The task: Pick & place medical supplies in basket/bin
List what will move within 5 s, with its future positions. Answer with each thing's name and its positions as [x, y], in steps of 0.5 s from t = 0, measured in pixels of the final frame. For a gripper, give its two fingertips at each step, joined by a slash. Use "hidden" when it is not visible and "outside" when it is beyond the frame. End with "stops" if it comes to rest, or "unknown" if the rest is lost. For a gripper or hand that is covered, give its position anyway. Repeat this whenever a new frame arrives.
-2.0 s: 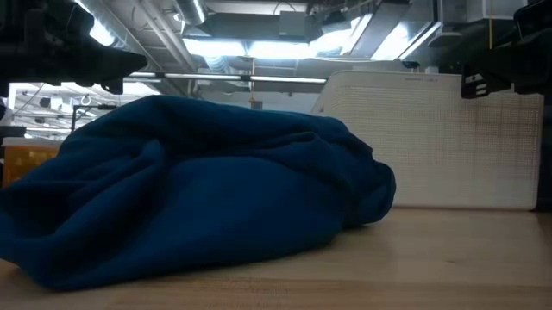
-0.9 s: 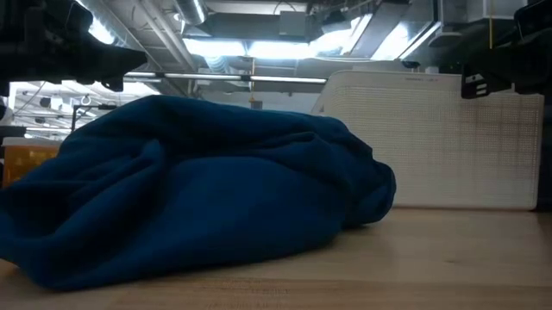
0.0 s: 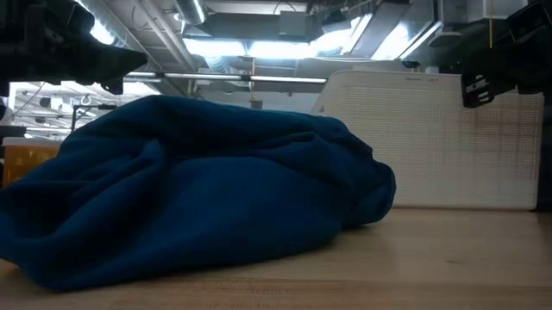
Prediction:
robot's left gripper: [146, 60]/[146, 60] [146, 60]/[146, 59] [146, 60]/[146, 59] [146, 60]/[146, 60] [151, 55]/[151, 55] [169, 58]/[169, 58] [181, 64]/[180, 64] [181, 66]/[181, 65] [186, 84]/[186, 84] [204, 103]/[204, 103] [205, 112]/[202, 120]
robot's right gripper: [475, 63]/[474, 64] [475, 63]/[474, 64] [475, 63]/[474, 64] [474, 62]/[473, 63] [464, 33]/[464, 34] [421, 11]/[421, 11] outside outside [376, 3]/[376, 3] [372, 12]/[371, 12] [372, 12]/[371, 13]

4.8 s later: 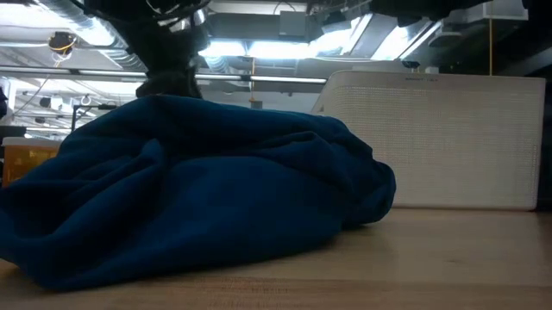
robot's left gripper: [205, 110]/[203, 114] [202, 113]/[202, 124] [191, 134]/[203, 135] [184, 158]/[200, 157] [185, 188]/[201, 187] [183, 192]/[200, 190] [182, 194]/[201, 191] [191, 193]/[210, 188] [202, 201]/[210, 199] [215, 159]/[220, 157] [224, 84]/[225, 82]

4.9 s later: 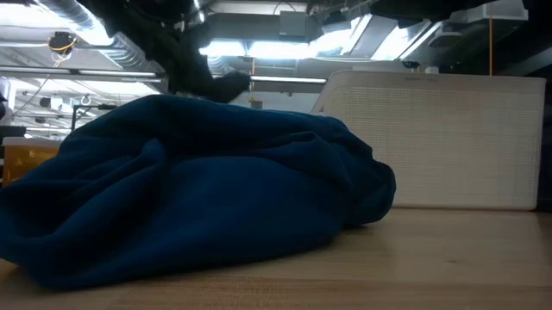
dark gray fabric roll: [223, 90] [229, 61] [231, 33] [231, 15] [243, 12] [267, 16] [268, 18] [269, 19] [282, 14] [313, 17] [348, 32]
robot's left gripper: [221, 98]/[223, 96] [234, 60]/[233, 57] [232, 45]/[229, 42] [237, 29]/[233, 27] [246, 24]/[243, 23] [272, 30]/[270, 31] [273, 29]/[271, 30] [273, 34]/[271, 35] [262, 31]/[259, 32] [231, 33]/[227, 32] [228, 33]/[225, 30]
robot's right gripper: [373, 15]/[372, 15] [370, 21]/[369, 21] [346, 23]/[345, 23] [323, 6]/[323, 7] outside/[311, 6] [272, 1]/[275, 12] outside/[265, 9] [264, 7]/[265, 10] [278, 0]/[278, 4] outside/[310, 1] [341, 35]/[345, 35]

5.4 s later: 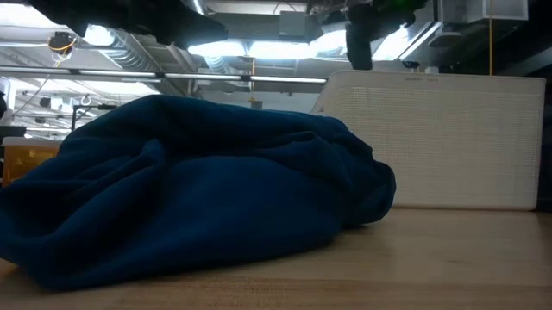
dark gray fabric roll: [359, 45] [359, 62] hidden hidden hidden hidden hidden hidden hidden hidden hidden
robot's right gripper: [353, 49]/[358, 48] [351, 58]/[354, 59] [348, 95]/[351, 96] [348, 137]/[351, 138] [351, 157]/[354, 157] [354, 157]/[359, 156] [360, 133]/[365, 133] [361, 83]/[365, 85] [362, 61]/[362, 61] [369, 36]/[369, 36] [380, 21]/[379, 22]

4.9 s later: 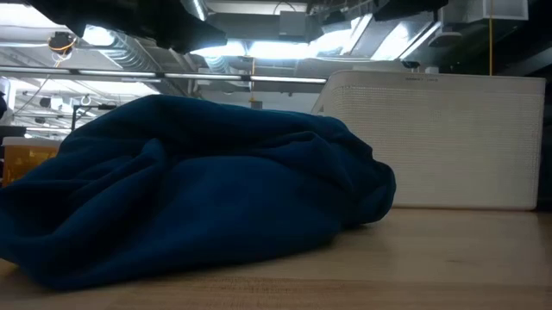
blue crumpled cloth: [195, 189] [195, 189] [195, 189] [195, 189] [195, 189] [195, 189] [191, 188] [181, 185] [199, 173] [223, 159] [247, 145]
robot's left gripper: [227, 41]/[225, 37] [227, 35]/[223, 31] [227, 41]/[225, 37] [227, 44]/[226, 39] [226, 46]/[225, 40] [226, 46]/[226, 39] [226, 47]/[226, 41] [226, 47]/[226, 40] [226, 47]/[226, 40] [225, 51]/[225, 44] [226, 60]/[225, 53]
robot's right gripper: [381, 22]/[379, 23] [369, 55]/[368, 55] [372, 57]/[364, 56] [381, 63]/[350, 49] [366, 84]/[328, 62] [369, 171]/[320, 127] [355, 211]/[306, 159] [321, 246]/[283, 198] [301, 246]/[274, 207] [293, 229]/[290, 225] [306, 165]/[304, 162]

